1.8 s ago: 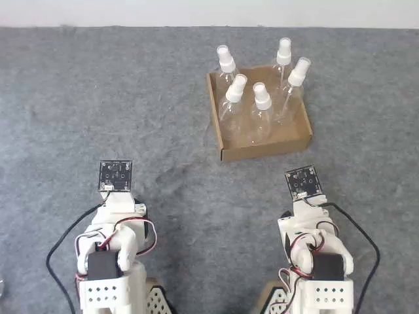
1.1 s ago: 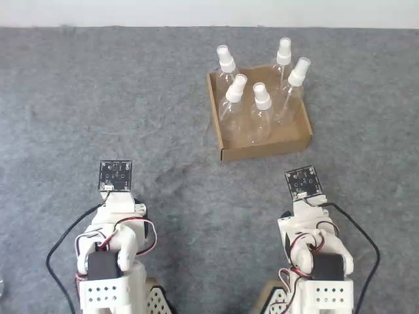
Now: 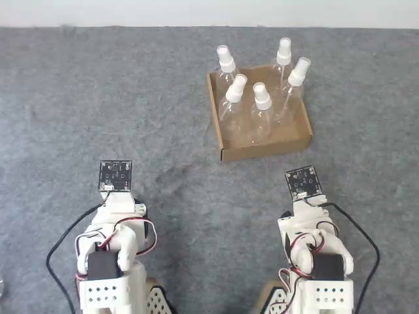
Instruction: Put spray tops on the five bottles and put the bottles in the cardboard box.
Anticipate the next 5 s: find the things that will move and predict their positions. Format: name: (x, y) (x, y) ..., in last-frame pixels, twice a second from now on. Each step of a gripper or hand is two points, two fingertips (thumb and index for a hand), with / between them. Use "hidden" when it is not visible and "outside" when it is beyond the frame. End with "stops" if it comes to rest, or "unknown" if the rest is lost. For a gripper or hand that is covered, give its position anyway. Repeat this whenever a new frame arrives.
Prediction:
clear plastic bottle: (228, 90) (228, 90) (228, 90) (228, 90) (228, 90) hidden hidden hidden (217, 56) (250, 157) (251, 206)
clear plastic bottle: (230, 120) (230, 120) (230, 120) (230, 120) (230, 120) (230, 120) hidden hidden hidden (234, 142) (234, 134)
clear plastic bottle: (280, 82) (280, 82) (280, 82) (280, 82) (280, 82) (280, 82) (299, 70) (323, 53) (368, 65) (359, 108) (364, 126)
clear plastic bottle: (288, 103) (288, 103) (288, 103) (288, 103) (288, 103) (288, 103) (306, 92) (329, 79) (368, 87) (353, 137) (347, 151)
white spray top with tube: (228, 67) (228, 67) (228, 67) (228, 67) (228, 67) hidden hidden hidden (208, 65) (214, 149) (194, 172)
white spray top with tube: (233, 96) (233, 96) (233, 96) (233, 96) (233, 96) hidden hidden hidden hidden hidden (186, 170)
white spray top with tube: (263, 103) (263, 103) (263, 103) (263, 103) (263, 103) hidden hidden hidden (229, 84) (239, 160) (219, 178)
white spray top with tube: (283, 60) (283, 60) (283, 60) (283, 60) (283, 60) (283, 60) (315, 48) (355, 34) (407, 58) (410, 114) hidden
white spray top with tube: (295, 80) (295, 80) (295, 80) (295, 80) (295, 80) (295, 80) (323, 70) (357, 58) (406, 75) (412, 129) hidden
hand on the left: outside outside outside outside (383, 121)/(322, 90) (313, 86)/(235, 41) (276, 73)/(215, 34) (251, 67)/(216, 41) (222, 63)/(204, 49) (223, 136)/(207, 140) (203, 146)/(187, 161)
hand on the right: outside outside outside outside outside (302, 78)/(312, 27) (325, 63)/(336, 23) (353, 43)/(367, 17) (405, 60)/(409, 48) (411, 116)/(414, 106) outside

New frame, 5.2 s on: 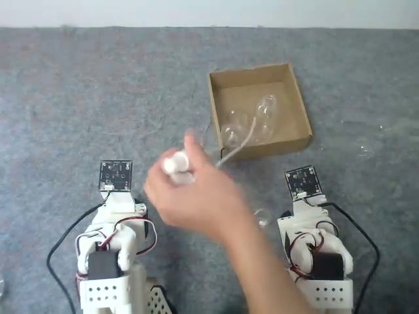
clear plastic bottle: (244, 211) (207, 201) stops
clear plastic bottle: (234, 129) (232, 124) hidden hidden hidden (229, 123) (242, 128) (237, 111) (237, 162) (238, 175) (238, 175)
clear plastic bottle: (264, 120) (264, 120) (264, 121) (265, 123) (265, 122) (327, 139) (309, 177) (312, 179) (314, 177) stops
white spray top with tube: (180, 165) (226, 169) (228, 183) (230, 197) (230, 202) hidden hidden hidden (230, 203) stops
white spray top with tube: (186, 170) (228, 175) hidden hidden hidden hidden (272, 232) hidden hidden (272, 232) (272, 232)
white spray top with tube: (203, 170) (236, 167) (243, 179) (251, 191) (254, 196) (257, 199) stops
white spray top with tube: hidden (381, 194) (378, 188) (374, 182) stops
white spray top with tube: hidden (388, 209) (390, 216) (392, 223) stops
hand on the left: (189, 134)/(174, 151) (244, 157)/(237, 141) (249, 141)/(240, 124) (254, 124)/(243, 106) (263, 118)/(255, 100) (234, 136)/(213, 119) (231, 154)/(209, 136) (231, 141)/(212, 136) (234, 161)/(222, 171) (383, 215)/(357, 211) outside
hand on the right: outside (386, 205)/(384, 183) (352, 184)/(347, 167) (318, 163)/(309, 150) (303, 134)/(299, 114) (322, 141)/(341, 123) (349, 170)/(356, 162) outside outside outside outside

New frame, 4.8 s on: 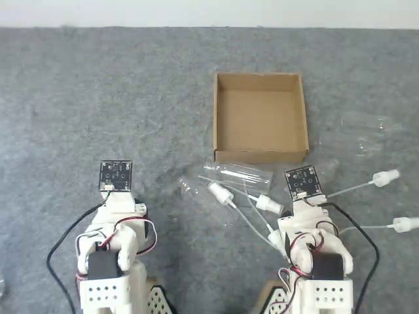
right gripper: (297, 212)/(304, 211) (297, 212)/(304, 211) (297, 212)/(304, 211) (297, 212)/(304, 211) (297, 212)/(304, 211) (297, 212)/(304, 211) (297, 212)/(304, 211) (297, 212)/(304, 211) (300, 211)/(307, 210) (304, 210)/(311, 209) (308, 209)/(314, 209)

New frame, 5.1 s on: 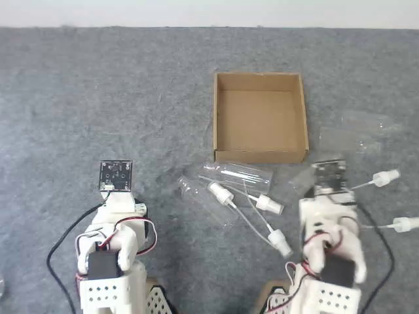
white spray top with tube: (393, 226) (393, 226) (393, 226) (393, 226) (393, 226) hidden hidden hidden (179, 156) (181, 166) (180, 174)
right gripper: (318, 207)/(325, 207) (367, 200)/(373, 202) (401, 206)/(407, 213) (401, 214)/(409, 231) (401, 211)/(405, 223) (387, 176)/(395, 185) (374, 141)/(385, 146) (264, 127)/(276, 125) (186, 143)/(199, 139) (175, 158)/(188, 155) (187, 157)/(202, 154)

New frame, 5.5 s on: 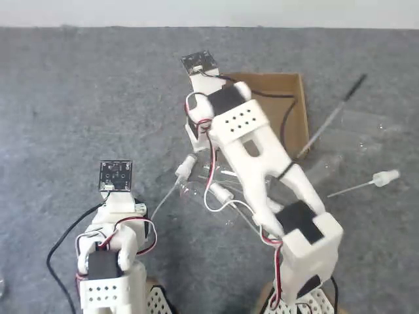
white spray top with tube: (373, 182) hidden (373, 182) (373, 182) (376, 184) hidden hidden (280, 141) (190, 152) (177, 166) (175, 167)
right gripper: (205, 148)/(223, 141) (290, 134)/(309, 133) (364, 142)/(379, 151) (381, 161)/(395, 174) (384, 171)/(393, 183) (373, 163)/(382, 172) (358, 150)/(370, 156) (274, 132)/(287, 131) (184, 141)/(197, 141) (171, 155)/(184, 156) (190, 158)/(203, 154)

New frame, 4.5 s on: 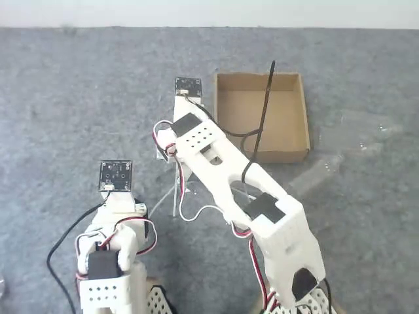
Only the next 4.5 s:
right gripper: (171, 155)/(184, 156) (190, 158)/(203, 154) (210, 161)/(221, 152) (229, 164)/(240, 150) (246, 194)/(256, 181) (262, 225)/(272, 211) (265, 231)/(274, 218) (264, 221)/(273, 207) (264, 214)/(274, 199) (264, 211)/(272, 198)

